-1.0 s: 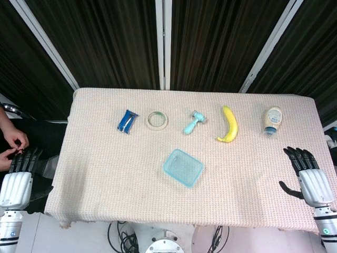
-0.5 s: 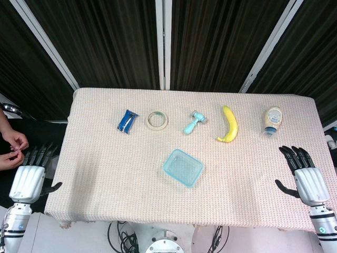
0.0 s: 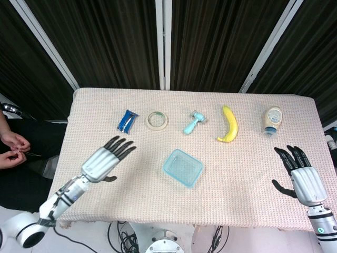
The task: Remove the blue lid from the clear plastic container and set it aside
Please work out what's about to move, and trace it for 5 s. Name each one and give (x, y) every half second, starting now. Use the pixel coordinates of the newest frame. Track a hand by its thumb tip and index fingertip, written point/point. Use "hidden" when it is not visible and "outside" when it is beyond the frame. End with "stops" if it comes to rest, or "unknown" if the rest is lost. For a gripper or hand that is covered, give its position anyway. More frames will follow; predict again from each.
blue plastic lid: (183, 168) (183, 168) (183, 168) (184, 168) (181, 163) (176, 158) stops
clear plastic container: (183, 169) (183, 169) (183, 169) (183, 169) (181, 164) (176, 159) stops
left robot hand: (116, 178)/(136, 147) (154, 178)/(180, 155) (162, 176)/(187, 152) (166, 176)/(189, 151) (164, 172)/(183, 146) (160, 169)/(175, 141) (160, 169)/(171, 140) (160, 170)/(172, 141) stops
right robot hand: (272, 180)/(274, 148) (269, 180)/(271, 148) (270, 179)/(272, 147) (271, 180)/(273, 147) (254, 183)/(252, 156) (219, 182)/(209, 160) (195, 178)/(181, 159) (189, 176)/(175, 158) (187, 176)/(172, 159) stops

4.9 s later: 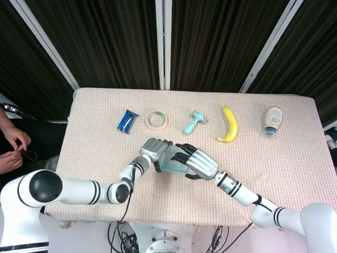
blue plastic lid: (175, 159) (175, 159) (175, 158) (175, 158) (175, 158) (174, 158) (172, 158) (170, 157) (172, 155) (190, 140) (209, 138)
clear plastic container: (175, 160) (175, 160) (175, 160) (175, 160) (175, 160) (174, 162) (172, 162) (171, 163) (174, 167) (177, 168) (178, 168)
left robot hand: (160, 172)/(173, 143) (160, 172)/(173, 143) (160, 172)/(172, 143) (161, 172)/(172, 143) (161, 172)/(173, 143) (160, 174)/(173, 145) (159, 174)/(172, 144) (156, 172)/(170, 141) (148, 165)/(160, 133) (128, 152)/(136, 120) (98, 149)/(96, 115)
right robot hand: (185, 175)/(171, 159) (184, 175)/(171, 160) (184, 174)/(173, 160) (185, 173)/(176, 159) (186, 172)/(178, 159) (184, 168)/(180, 161) (183, 167)/(179, 163) (183, 166)/(179, 163) (186, 161)/(183, 157) (205, 143)/(203, 139) (220, 138)/(215, 129)

